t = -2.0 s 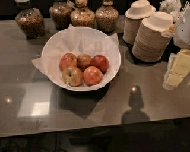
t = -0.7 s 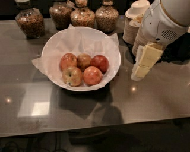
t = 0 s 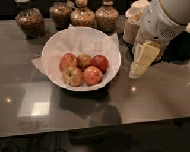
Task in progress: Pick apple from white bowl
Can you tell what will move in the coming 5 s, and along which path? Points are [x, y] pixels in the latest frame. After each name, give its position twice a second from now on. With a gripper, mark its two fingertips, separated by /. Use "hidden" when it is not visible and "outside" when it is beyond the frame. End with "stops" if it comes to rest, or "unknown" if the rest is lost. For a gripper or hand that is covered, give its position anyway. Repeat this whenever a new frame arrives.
robot gripper with yellow fingers: [133, 76]/[129, 20] [125, 73]/[119, 17] [118, 70]/[113, 17] [111, 69]/[108, 18] [105, 67]/[104, 20] [98, 64]/[97, 25] [94, 64]/[91, 26] [90, 65]/[87, 33] [88, 65]/[86, 39] [87, 64]/[86, 44] [85, 65]/[84, 46]

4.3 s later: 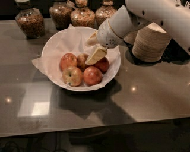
robot gripper with yellow fingers: [88, 64]/[86, 44] [86, 65]/[85, 45] [84, 66]/[83, 47] [82, 67]/[81, 49] [80, 68]/[80, 51] [81, 69]/[80, 50] [81, 69]/[80, 49] [82, 70]/[80, 47] [81, 70]/[79, 49] [80, 69]/[79, 54] [80, 69]/[79, 54]

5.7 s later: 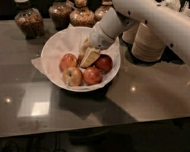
brownish red apple: [86, 59] [86, 51] [88, 45] [66, 60] stops
orange-red apple: [69, 62] [77, 64] [80, 64] [81, 64] stops
dark red apple: [104, 63] [102, 61] [97, 61] [99, 61] stops
robot gripper with yellow fingers: [82, 66]/[80, 51] [84, 57]/[82, 39] [87, 51]/[84, 31] [84, 33]/[83, 29] [84, 33]/[83, 29] [84, 33]/[83, 30] [77, 51]/[75, 29] [82, 61]/[77, 16] [79, 64]/[75, 17] [72, 64]/[70, 24] [65, 64]/[65, 31]

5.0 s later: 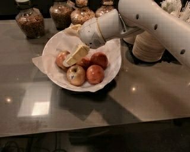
orange-red apple: [81, 64] [81, 64] [81, 64] [81, 64] [80, 62] [78, 61] stops
dark red apple: [99, 61] [99, 61] [99, 61] [99, 61] [97, 58] [94, 55] [94, 54] stops
orange-red apple: [95, 74] [95, 74] [95, 74] [95, 74] [94, 72] [94, 69] stops
white bowl with paper liner: [82, 59] [82, 59] [82, 59] [82, 59] [80, 57] [78, 56] stops
robot gripper with yellow fingers: [65, 64]/[65, 31] [66, 68]/[68, 37] [67, 72]/[71, 43] [65, 73]/[69, 46] [60, 69]/[59, 46] [54, 63]/[50, 49] [51, 60]/[48, 55] [49, 58]/[48, 55] [50, 58]/[48, 54] [55, 66]/[52, 39] [60, 69]/[56, 32]

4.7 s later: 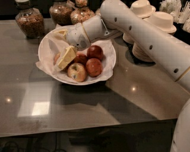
brownish red apple: [63, 61] [63, 61] [63, 61] [63, 61] [63, 61] [63, 60] [64, 59] [63, 60] [63, 59] [64, 55] [66, 47]
robot gripper with yellow fingers: [56, 69]/[54, 34] [61, 69]/[57, 32] [64, 70]/[60, 33] [65, 71]/[63, 37] [67, 73]/[65, 40] [64, 71]/[62, 45] [61, 68]/[58, 50] [60, 66]/[58, 51] [60, 65]/[57, 50] [61, 60]/[57, 45] [64, 50]/[57, 33]

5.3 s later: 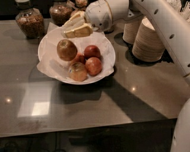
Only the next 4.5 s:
brownish red apple: [67, 50] [64, 61] stops
robot gripper with yellow fingers: [64, 34]/[63, 29] [66, 32]/[65, 28] [67, 31]/[65, 27] [69, 35]/[66, 27] [76, 46]/[69, 26] [82, 58]/[72, 26] [85, 67]/[77, 31] [86, 70]/[77, 34] [89, 72]/[79, 35] [82, 67]/[76, 43]

